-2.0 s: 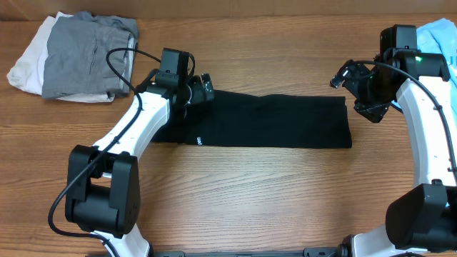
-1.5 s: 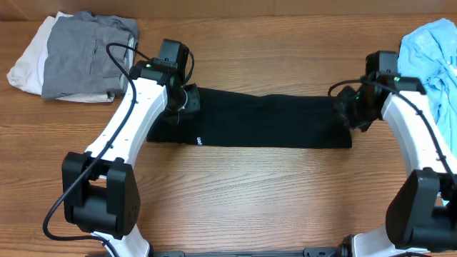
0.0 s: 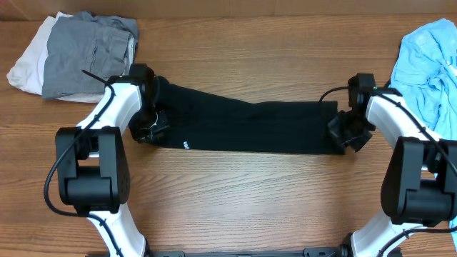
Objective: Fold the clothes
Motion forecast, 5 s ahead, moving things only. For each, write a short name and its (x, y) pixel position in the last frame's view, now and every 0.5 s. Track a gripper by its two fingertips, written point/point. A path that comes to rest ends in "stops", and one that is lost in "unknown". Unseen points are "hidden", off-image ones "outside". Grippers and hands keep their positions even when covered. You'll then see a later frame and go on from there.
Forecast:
black garment: (231, 126) (230, 127) (230, 127) (230, 127) (228, 127) (242, 127) (252, 127) (241, 126) stops
robot's left gripper: (158, 138)/(158, 138) (130, 131)/(163, 116) stops
robot's right gripper: (336, 144)/(336, 144) (334, 103)/(366, 120) (337, 112)/(361, 128) (322, 120)/(340, 136) (311, 132)/(311, 132) (344, 136)/(345, 137) (337, 132)/(338, 132) (306, 133)/(310, 133) (297, 133)/(299, 133) (293, 126)/(306, 129) (314, 98)/(324, 103)

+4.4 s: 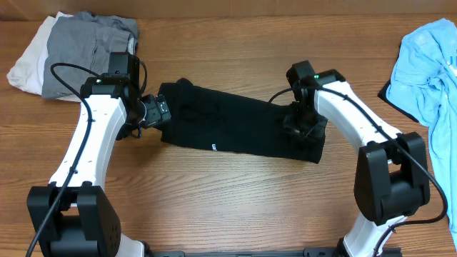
black garment: (240, 125) (240, 125) (240, 125) (237, 125) (237, 125) (237, 125) (237, 125) (253, 127) (259, 127) (253, 126) (245, 124)
robot's right gripper: (293, 134)/(305, 138) (313, 96)/(327, 102) (298, 120)/(303, 123) (283, 123)/(285, 124) (306, 100)/(337, 115) (306, 125)/(332, 138) (299, 133)/(310, 141) (322, 145)/(322, 145) (336, 136)/(337, 137) (311, 132)/(312, 132) (275, 130)/(297, 136)

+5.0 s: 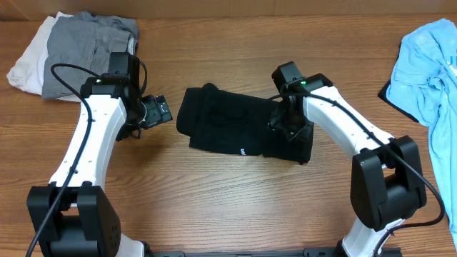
robot's left gripper: (131, 132)/(163, 117) (131, 132)/(163, 117) (131, 131)/(163, 116) (131, 132)/(163, 117) (131, 132)/(163, 117) (131, 132)/(163, 117) (131, 132)/(163, 117) (131, 132)/(163, 118) (132, 133)/(164, 119) (132, 133)/(164, 118) (141, 127)/(172, 118)
robot's right gripper: (275, 130)/(297, 136) (295, 112)/(317, 121) (294, 143)/(295, 143) (281, 147)/(283, 147) (305, 103)/(314, 107) (281, 112)/(283, 113) (278, 97)/(278, 97) (298, 122)/(298, 122) (277, 152)/(278, 152) (285, 145)/(290, 146) (299, 134)/(334, 144)

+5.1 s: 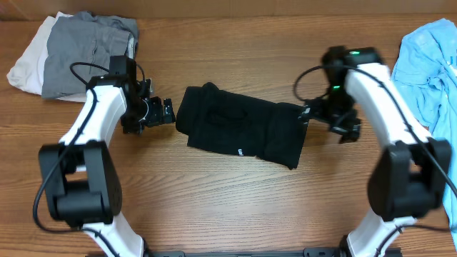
black garment: (243, 126) (243, 126) (244, 126) (245, 126) (246, 127) (235, 128) (186, 127) (196, 127) (210, 128) stops
robot's left gripper: (144, 127)/(173, 119) (160, 111)/(185, 104) (172, 109)/(194, 104) (196, 113)/(215, 110) (207, 121)/(210, 120) (191, 124)/(192, 124) (137, 118)/(137, 118) (170, 106)/(170, 106) (211, 116)/(212, 116) (216, 123)/(224, 124) (238, 124)/(253, 124)
robot's right gripper: (305, 132)/(340, 143) (327, 125)/(364, 140) (327, 123)/(363, 138) (326, 123)/(362, 138) (326, 122)/(362, 137) (326, 122)/(362, 137) (317, 123)/(349, 138) (300, 139)/(328, 153) stops

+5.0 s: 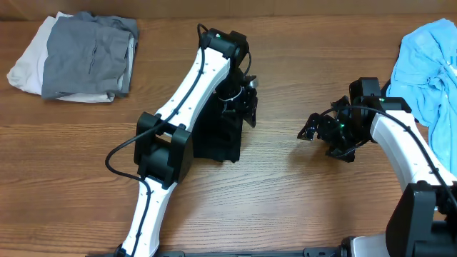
black garment: (211, 126) (211, 126) (211, 126) (211, 126) (211, 126) (212, 126) (218, 126) (224, 126) stops
robot's left gripper: (239, 123)/(254, 123) (197, 84)/(232, 79) (143, 102)/(176, 92) (127, 119)/(159, 107) stops
robot's right gripper: (298, 139)/(326, 153) (277, 123)/(301, 136) (228, 110)/(258, 115) (222, 122)/(250, 124) (220, 126)/(240, 126) (240, 121)/(248, 121) (264, 124)/(264, 124) (274, 120)/(301, 124) (235, 110)/(241, 110) (204, 142)/(209, 141) (231, 131)/(239, 131)

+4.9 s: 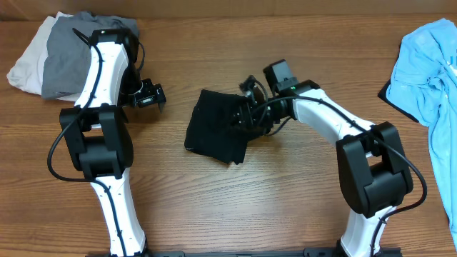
black garment: (224, 126) (226, 128) (243, 141) (243, 141) (243, 141) (251, 139) (253, 139) (253, 139) (257, 140) (247, 124) (186, 75)
robot's left gripper: (129, 122)/(160, 111) (129, 122)/(160, 111) (129, 122)/(160, 111) (129, 122)/(160, 111) (129, 122)/(161, 111) (133, 121)/(164, 110) (176, 120)/(201, 111) (217, 131)/(237, 125) (236, 135)/(241, 134) (223, 113)/(224, 113) (164, 70)/(165, 70)
robot's right gripper: (227, 128)/(235, 128) (237, 144)/(244, 147) (248, 119)/(277, 129) (229, 121)/(249, 126) (230, 131)/(235, 133) (243, 134)/(244, 135) (253, 93)/(282, 104) (275, 86)/(311, 93) (280, 87)/(318, 94) (288, 94)/(327, 99) (290, 96)/(329, 102)

